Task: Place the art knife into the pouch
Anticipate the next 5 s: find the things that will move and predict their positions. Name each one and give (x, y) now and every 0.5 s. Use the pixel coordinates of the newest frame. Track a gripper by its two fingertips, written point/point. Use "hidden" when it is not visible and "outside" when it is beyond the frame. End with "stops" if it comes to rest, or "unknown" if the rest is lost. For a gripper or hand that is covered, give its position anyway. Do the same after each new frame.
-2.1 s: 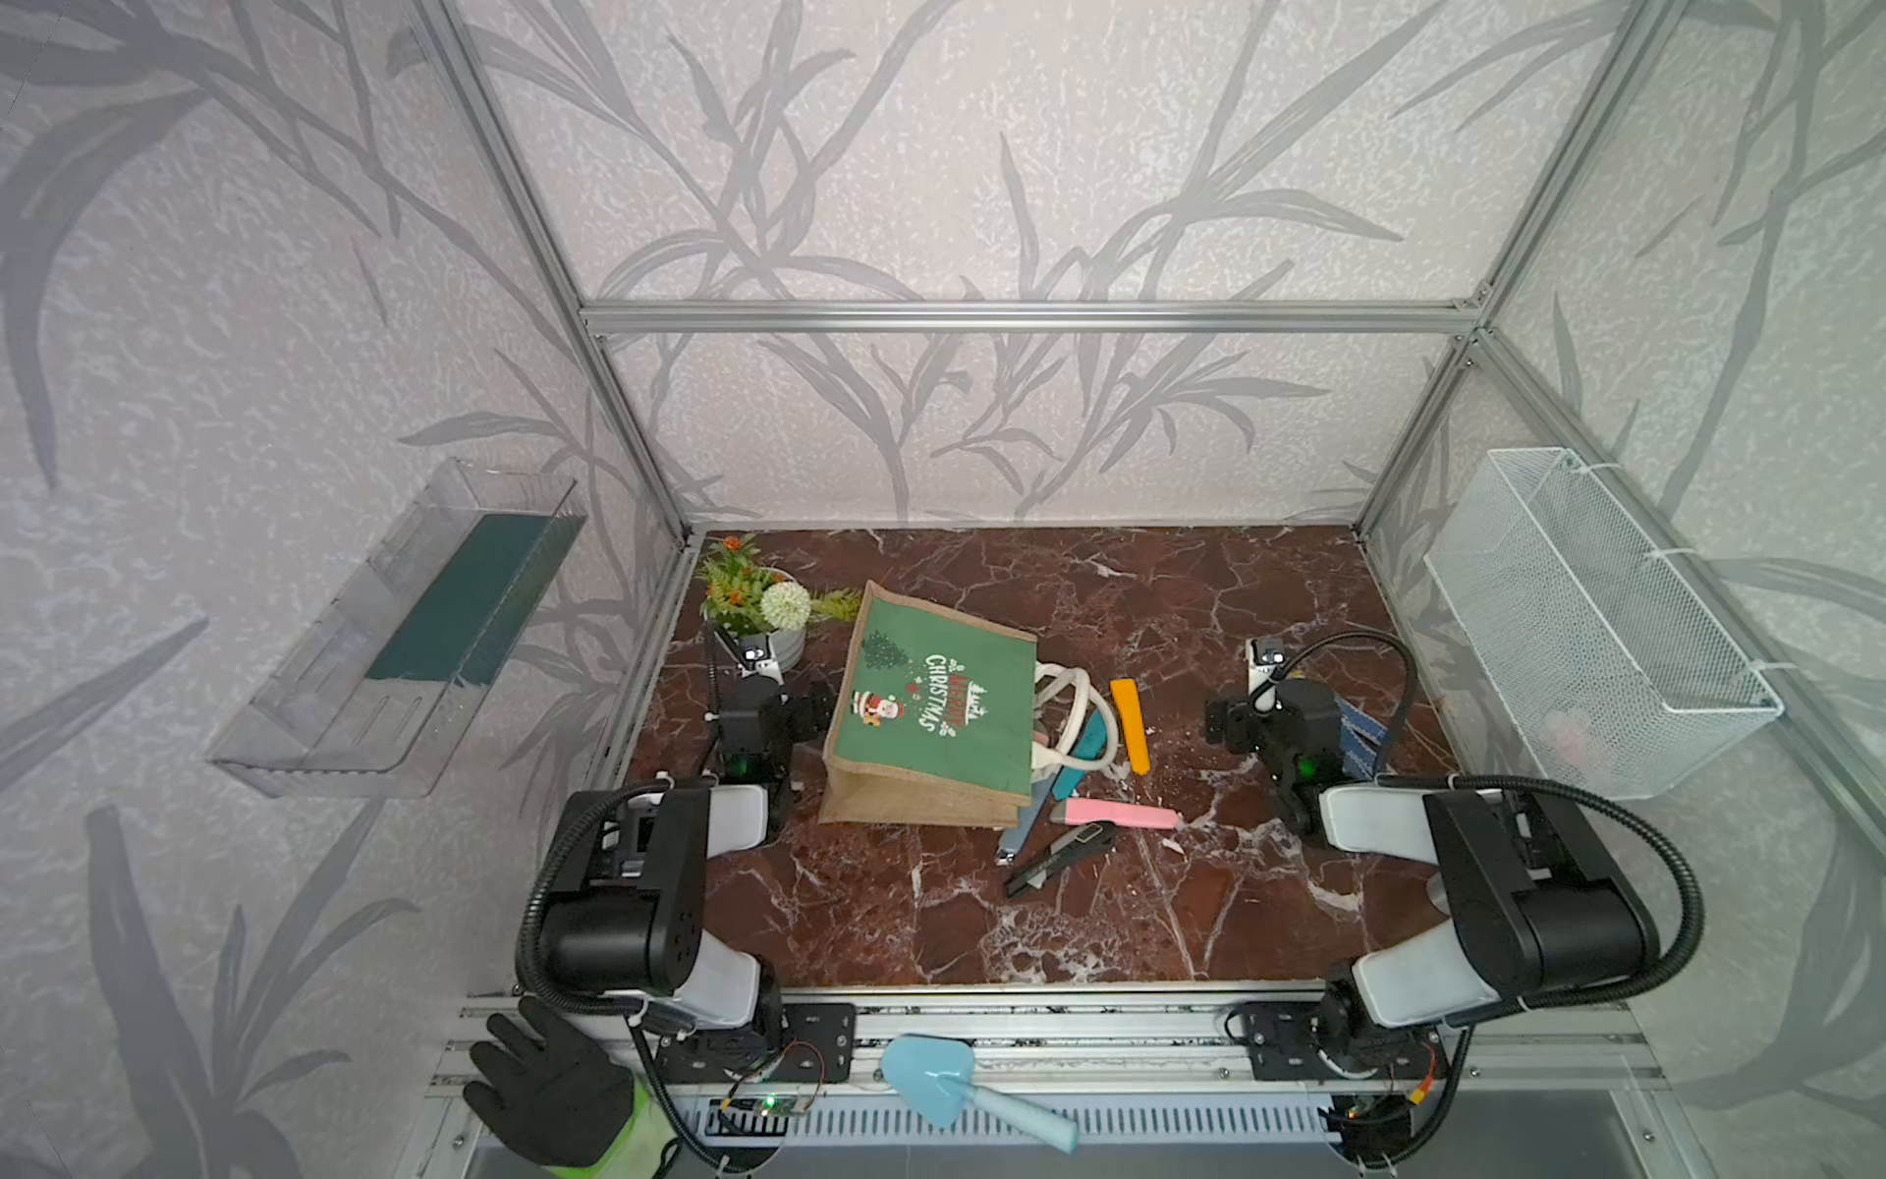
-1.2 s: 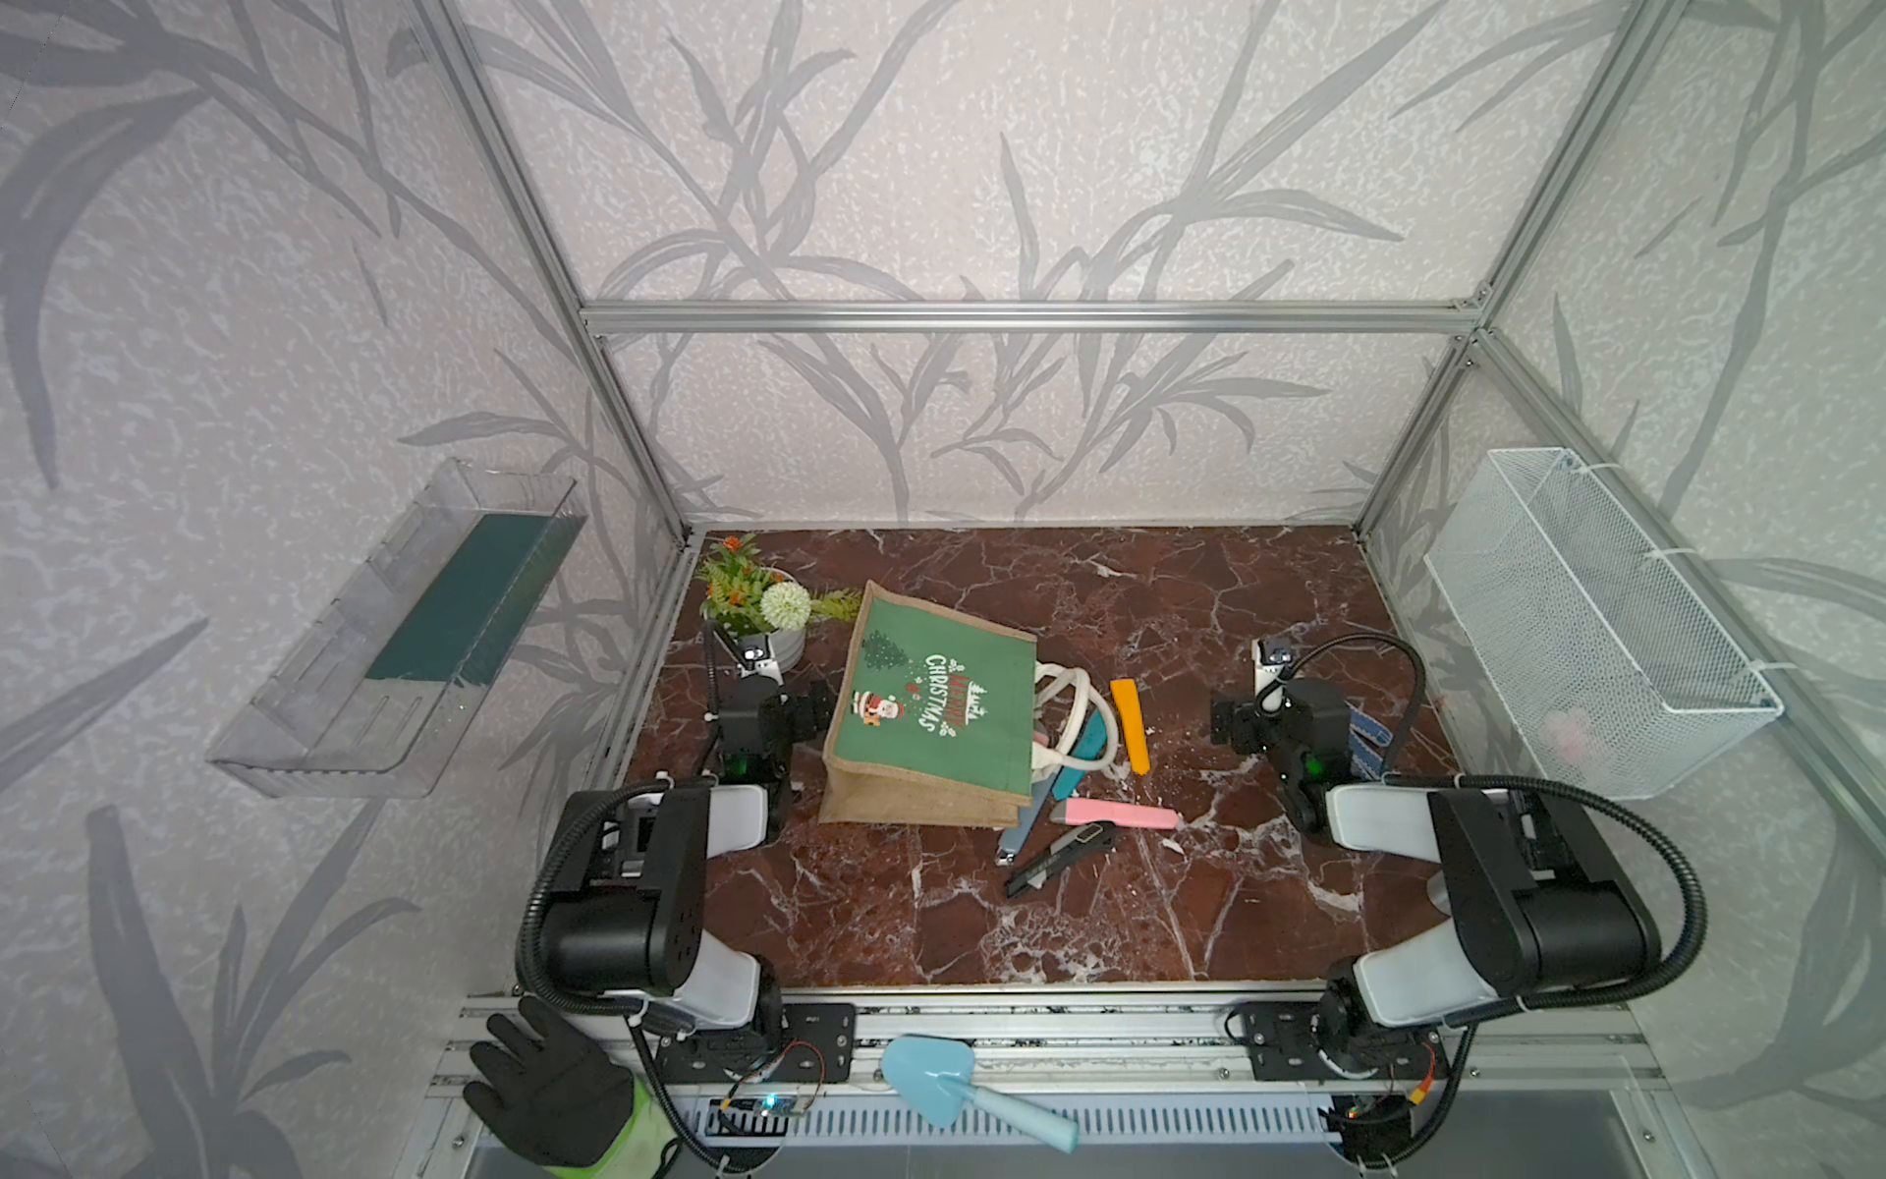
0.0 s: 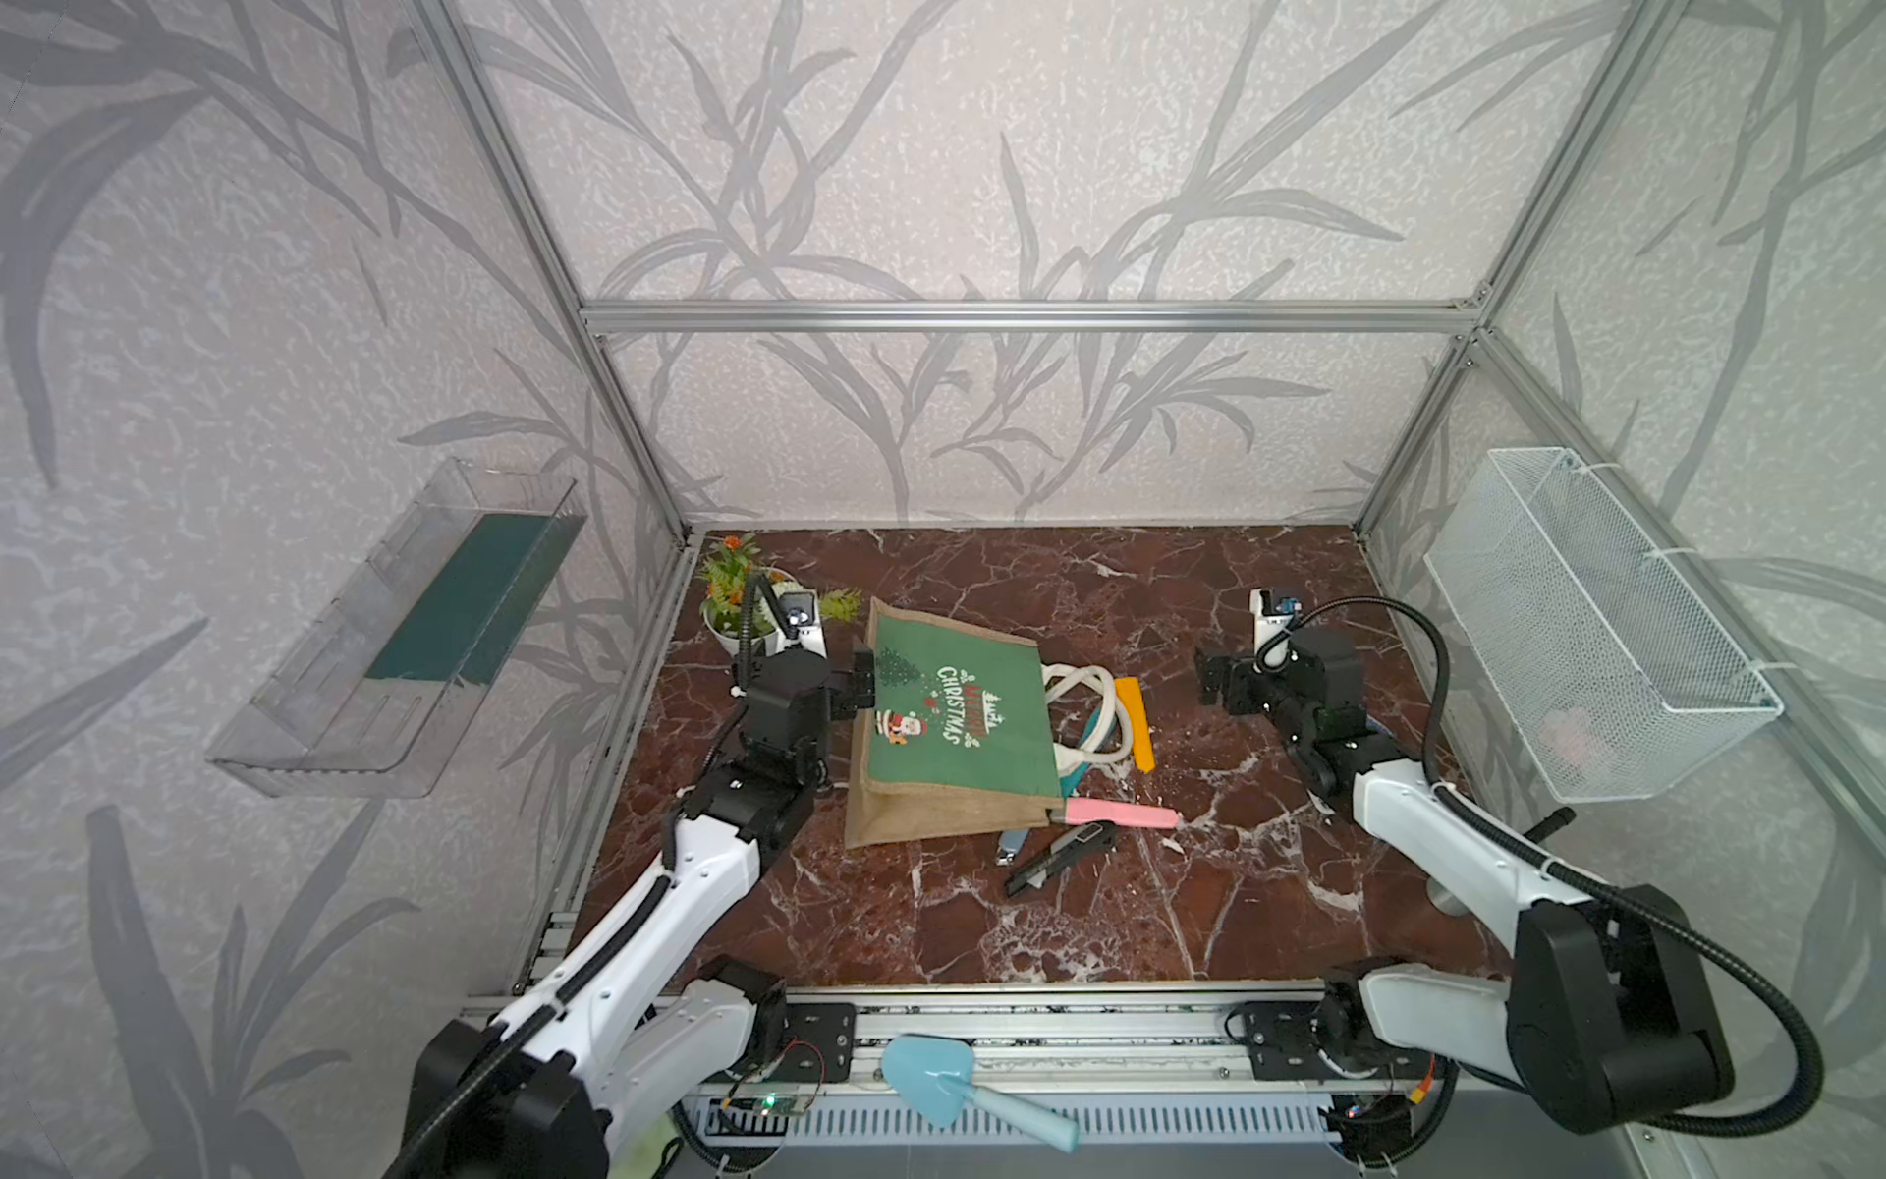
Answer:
green and burlap Christmas tote pouch: (955, 725) (955, 725) (955, 725) (955, 725) (952, 725) (952, 725) (950, 728) (944, 735) (932, 742) stops
robot's left gripper: (767, 644)/(851, 641) (834, 667)/(917, 683) (887, 671)/(967, 699) (899, 680)/(978, 711) (897, 682)/(976, 712) (897, 686)/(976, 717) (896, 687)/(973, 720) (897, 680)/(974, 709) (829, 723)/(914, 731) (795, 735)/(882, 733) (791, 738)/(879, 735)
robot's right gripper: (1196, 651)/(1267, 647) (1119, 738)/(1164, 738) (1098, 759)/(1130, 763) (1096, 760)/(1126, 779) (1106, 747)/(1127, 764) (1107, 740)/(1122, 751) (1113, 739)/(1119, 740) (1116, 710)/(1123, 710) (1030, 697)/(1037, 695) (950, 751)/(998, 719) (958, 725)/(1024, 690)

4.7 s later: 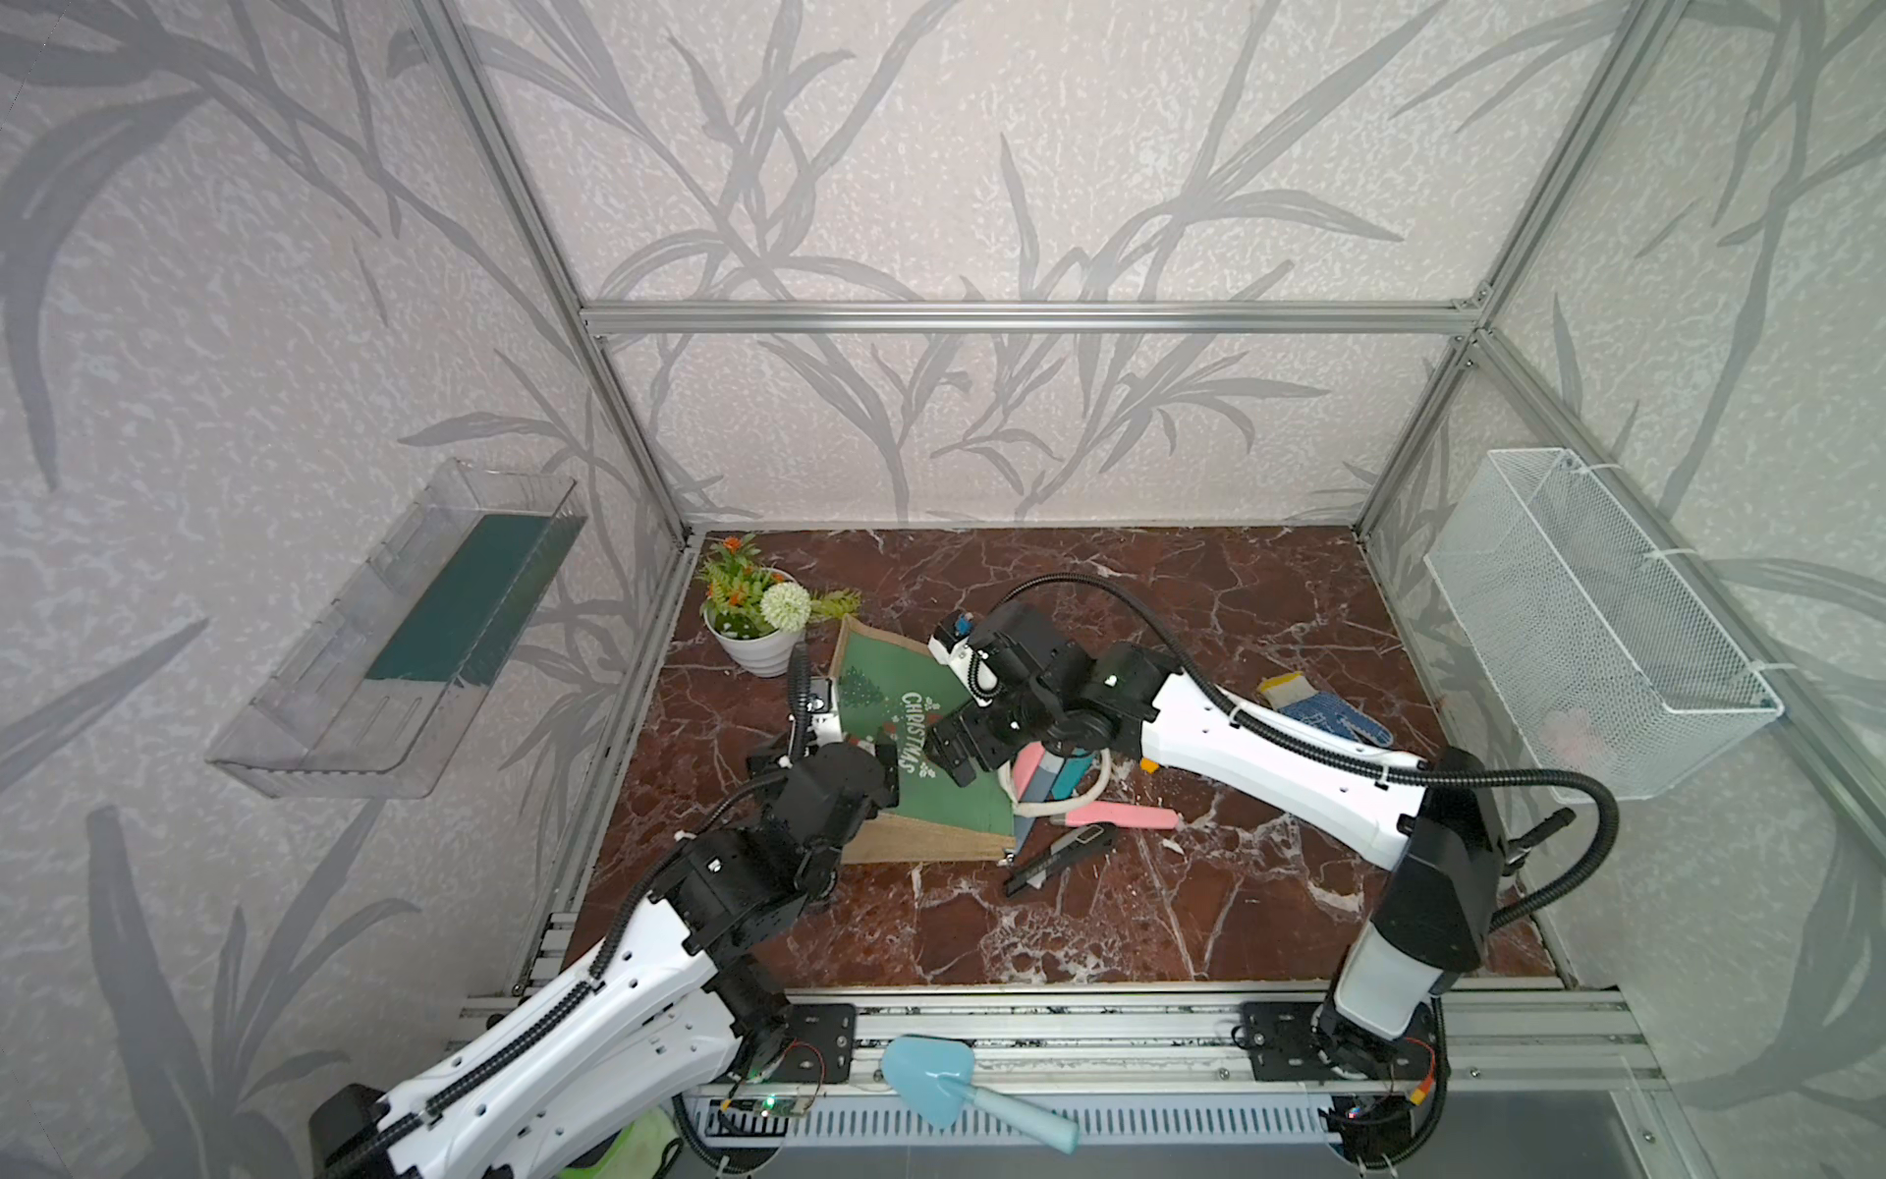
green and burlap Christmas tote pouch: (922, 746) (922, 746) (920, 746) (914, 746) (902, 746) (891, 746) (887, 746) (884, 745) stops
robot's left gripper: (792, 737)/(880, 734) (792, 739)/(879, 736) (845, 722)/(928, 736) (900, 717)/(977, 742) (948, 723)/(1018, 759) (992, 737)/(1052, 779) (1031, 742)/(1039, 748) (1017, 714)/(1019, 715) (999, 674)/(1002, 675) (974, 659)/(976, 660) (960, 655)/(962, 656)
robot's right gripper: (927, 751)/(989, 706) (1038, 689)/(1108, 676) (1096, 734)/(1130, 737) (1091, 746)/(1096, 746) (1085, 704)/(1091, 705) (1079, 704)/(1084, 705) (1077, 692)/(1083, 692) (1070, 691)/(1117, 699) (1072, 734)/(1110, 743) (1057, 723)/(1091, 733) (1046, 720)/(1076, 730)

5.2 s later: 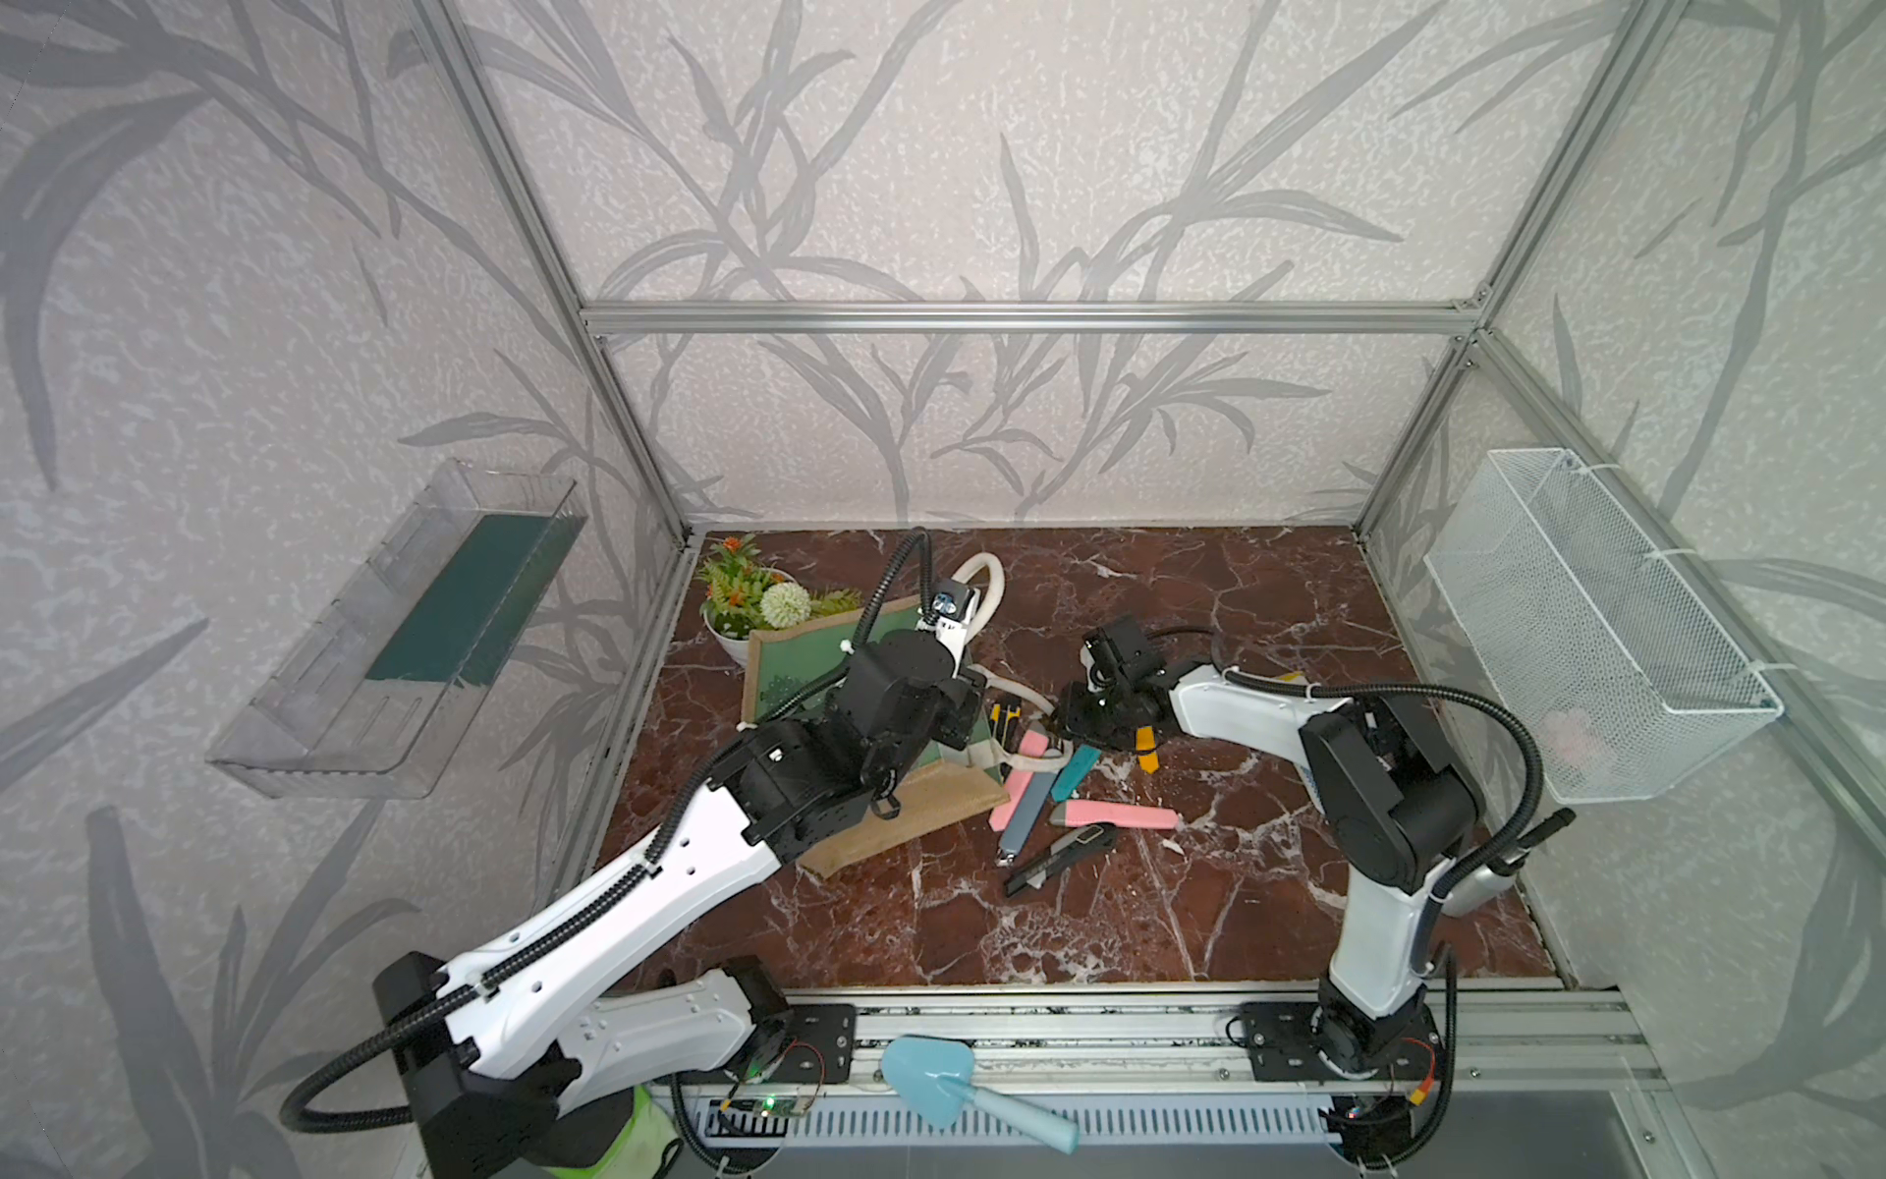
green and burlap Christmas tote pouch: (878, 731) (896, 728) (902, 737) (901, 736) (901, 727) (912, 709) (916, 693) (901, 699) stops
robot's left gripper: (960, 652)/(962, 653) (964, 621)/(966, 622) (940, 646)/(943, 647) (942, 648)/(943, 649) (893, 652)/(896, 652) (741, 678)/(836, 664) (776, 643)/(872, 636) (806, 643)/(899, 645) (840, 658)/(927, 674) (846, 689)/(929, 712) (850, 689)/(933, 711)
robot's right gripper: (1045, 725)/(1073, 734) (1032, 709)/(1059, 718) (1036, 678)/(1070, 691) (997, 705)/(1030, 717) (1011, 698)/(1013, 699) (1021, 666)/(1024, 666) (1010, 660)/(1013, 660) (1001, 657)/(1041, 657) (1092, 712)/(1138, 719) (1104, 818)/(1152, 829) (1077, 836)/(1119, 850)

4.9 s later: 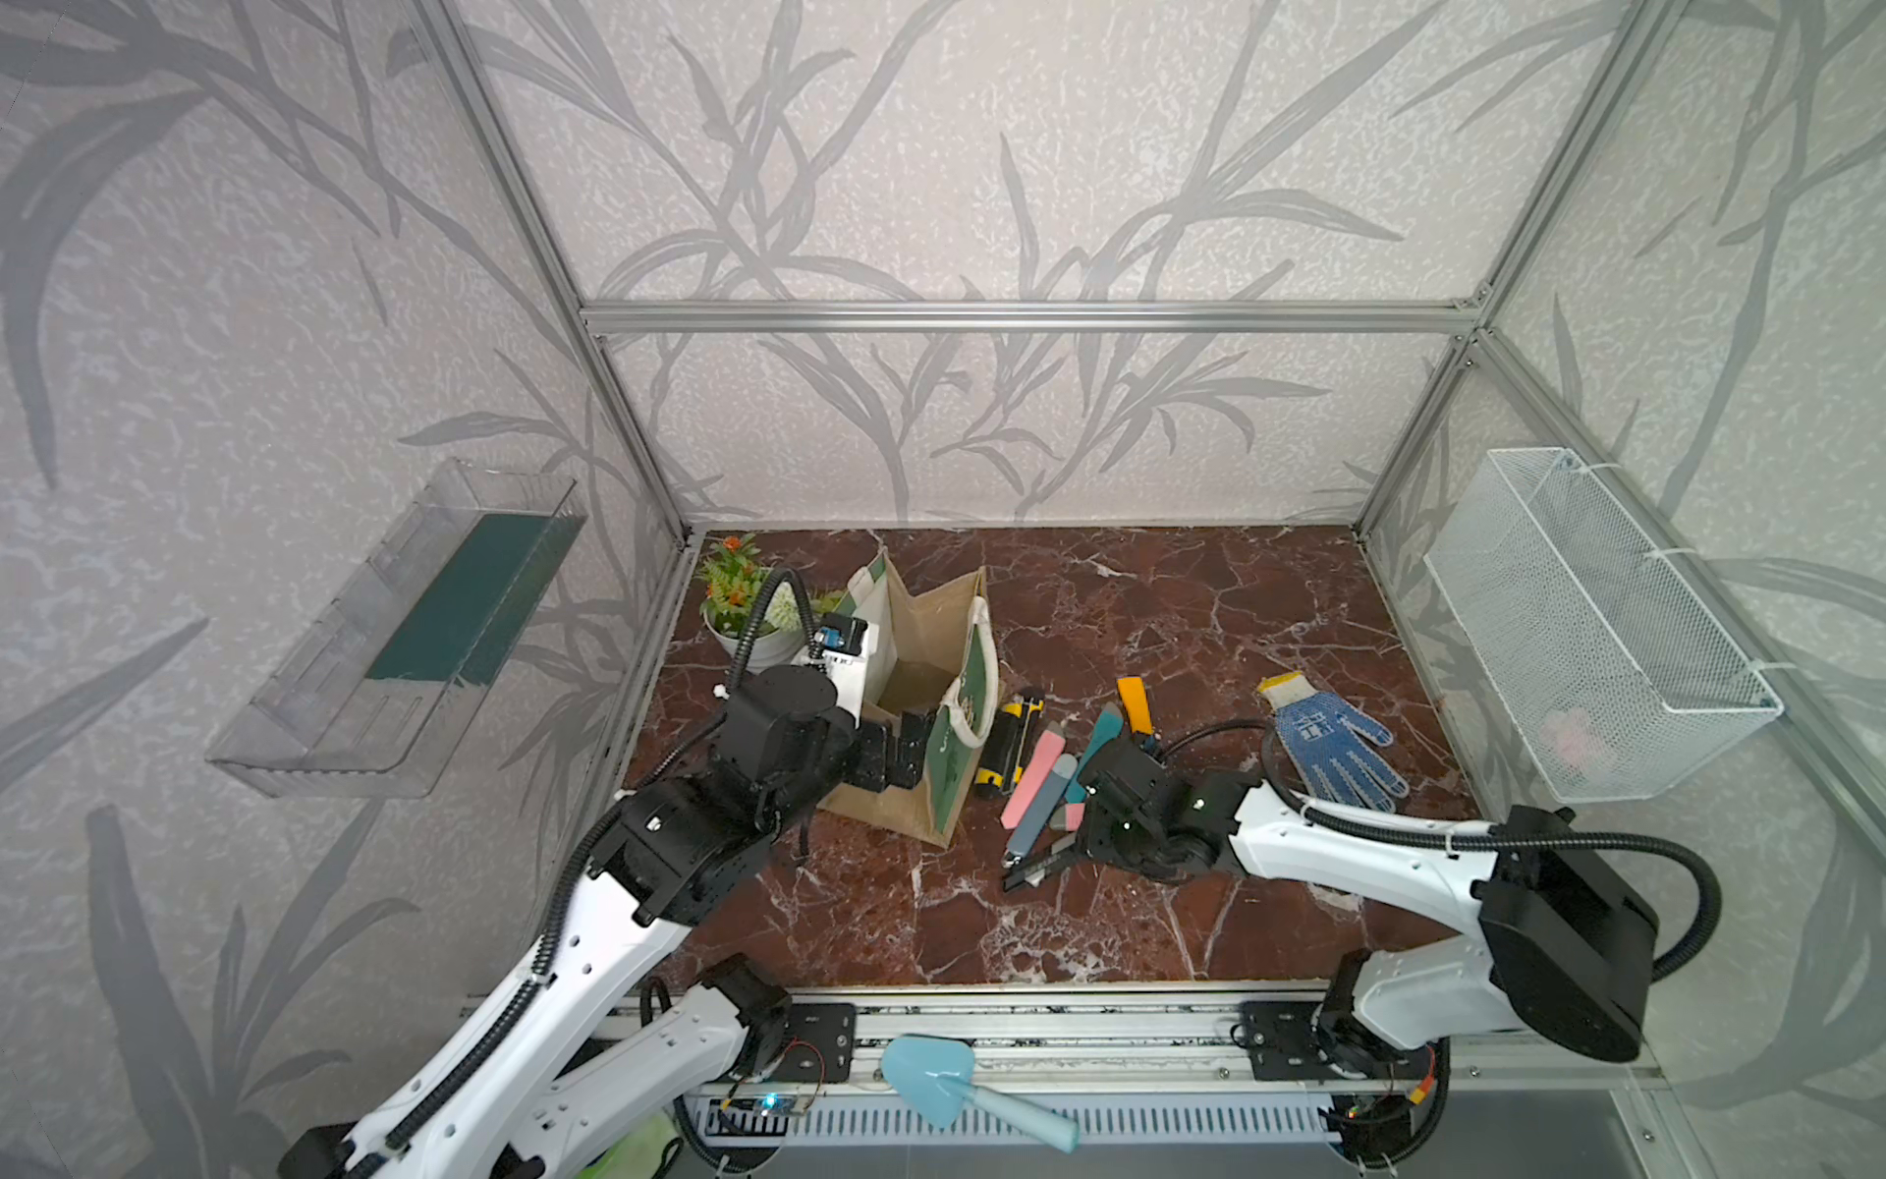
black art knife: (1058, 858) (1058, 858) (1052, 858) (1046, 867) (1064, 875) (1064, 874) (1064, 872) (1065, 867) (1070, 852) (1079, 778) (1043, 634)
robot's right gripper: (1077, 836)/(1121, 850) (1078, 835)/(1118, 852) (1065, 832)/(1106, 850) (1060, 824)/(1092, 838) (1058, 821)/(1079, 830) (1053, 818)/(1072, 825) (1054, 814)/(1072, 820) (1056, 805)/(1074, 810) (1061, 787)/(1078, 790) (1071, 710)/(1089, 714) (1040, 564)/(1058, 568)

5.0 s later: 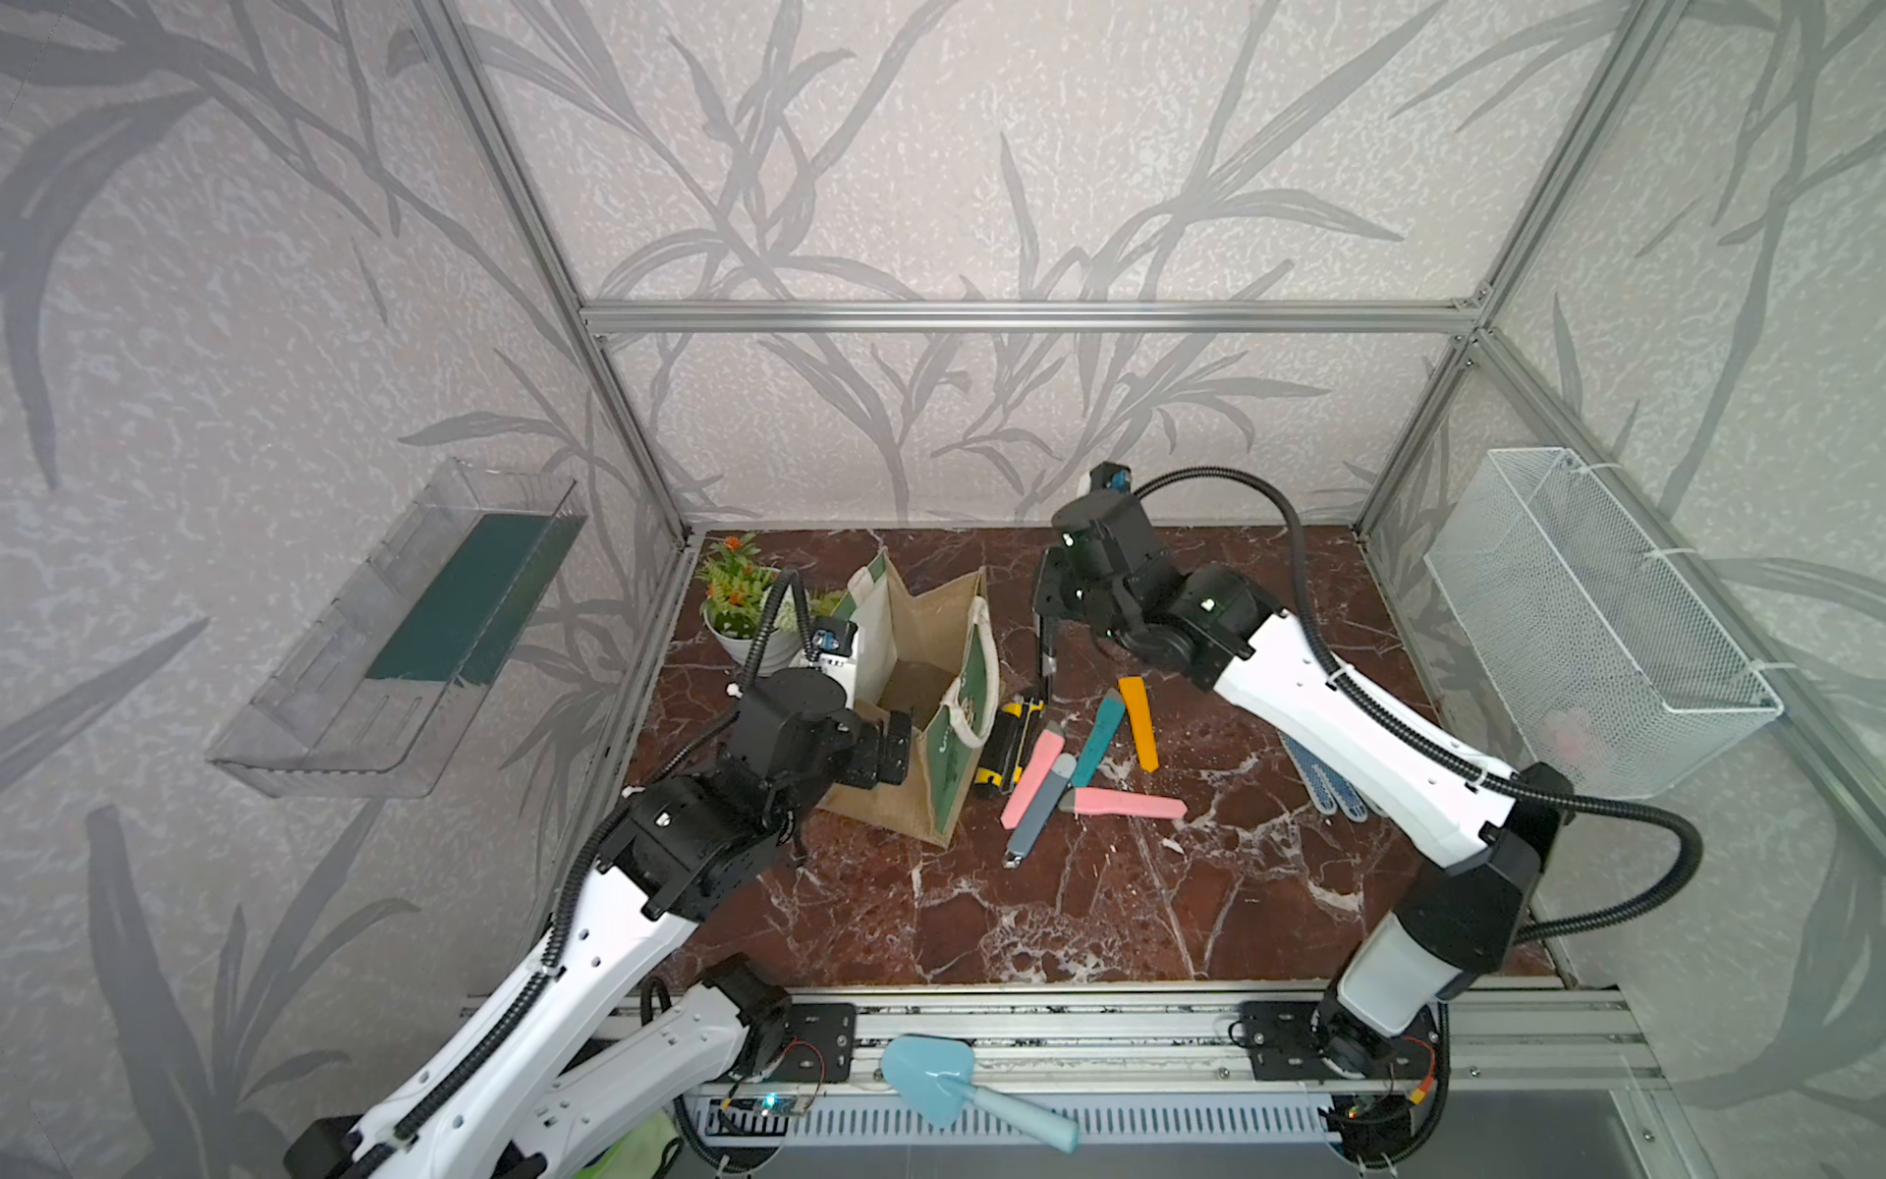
black art knife: (1043, 634) (942, 621) (922, 674) (920, 699) (916, 702) hidden (916, 702) stops
robot's left gripper: (821, 690)/(909, 709) (819, 691)/(905, 711) (813, 692)/(901, 711) (815, 691)/(902, 709) (842, 683)/(928, 705) (920, 685)/(994, 718) (1028, 719)/(1073, 747) (1015, 740)/(1043, 757) (993, 760)/(1015, 774) (983, 764)/(999, 774) (982, 764)/(990, 769)
robot's right gripper: (1040, 564)/(1058, 568) (912, 518)/(931, 519) (872, 579)/(915, 577) (894, 556)/(971, 542) (1007, 616)/(1086, 599) (1144, 700)/(1216, 704) (1199, 783)/(1263, 794) (1199, 807)/(1262, 817) stops

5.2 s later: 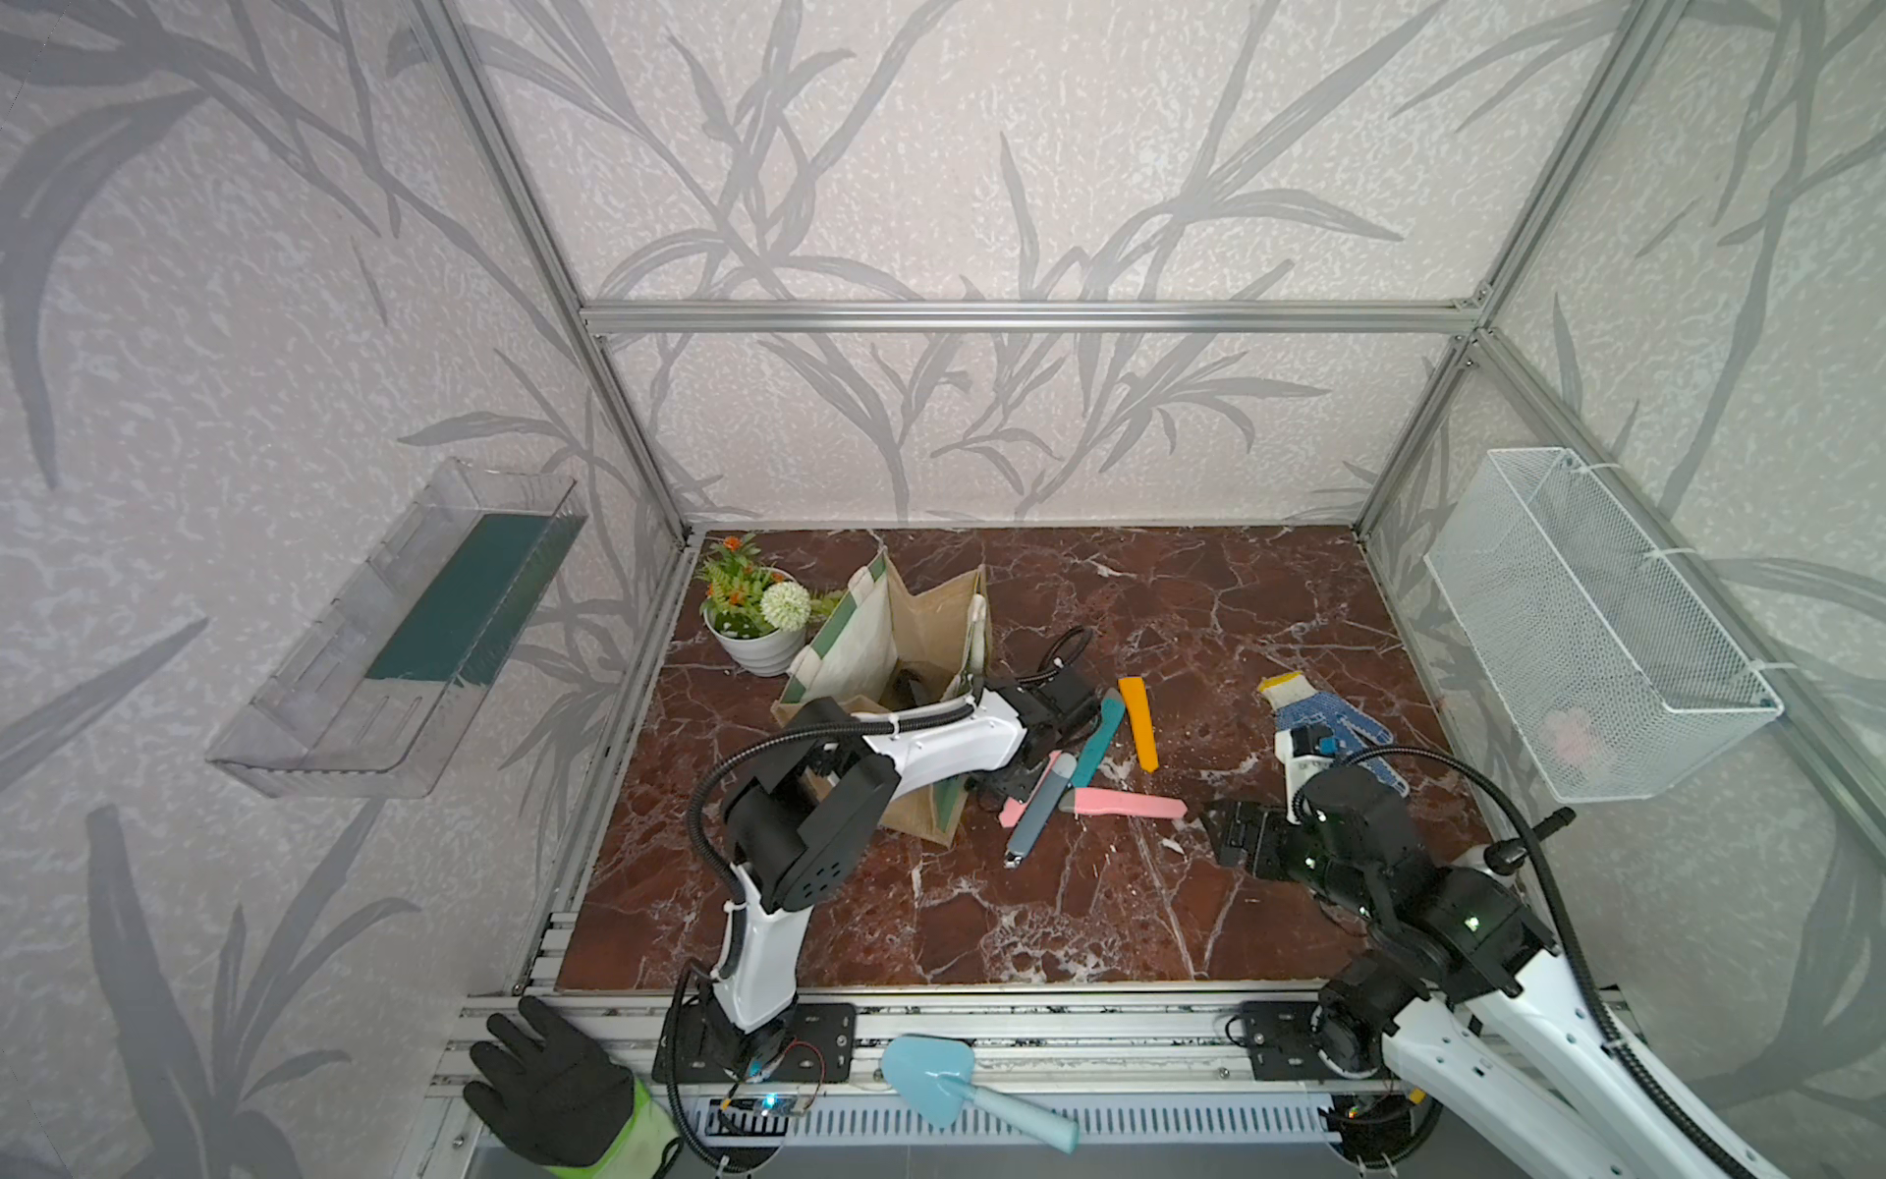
robot's left gripper: (983, 765)/(990, 769) (988, 760)/(994, 763) (1032, 699)/(1038, 703) (1007, 621)/(1014, 624) (898, 615)/(906, 617) (886, 665)/(918, 671) (934, 639)/(999, 668) (992, 682)/(1041, 712) (1043, 760)/(1071, 780) (1042, 795)/(1060, 809) (1034, 806)/(1051, 820)
robot's right gripper: (1201, 810)/(1266, 819) (1188, 800)/(1252, 811) (1169, 776)/(1230, 787) (1152, 771)/(1213, 779) (1154, 773)/(1217, 778) (1157, 776)/(1220, 782) (1154, 779)/(1218, 785) (1152, 785)/(1214, 794) (1165, 792)/(1227, 805) (1182, 801)/(1247, 817) (1190, 799)/(1255, 817)

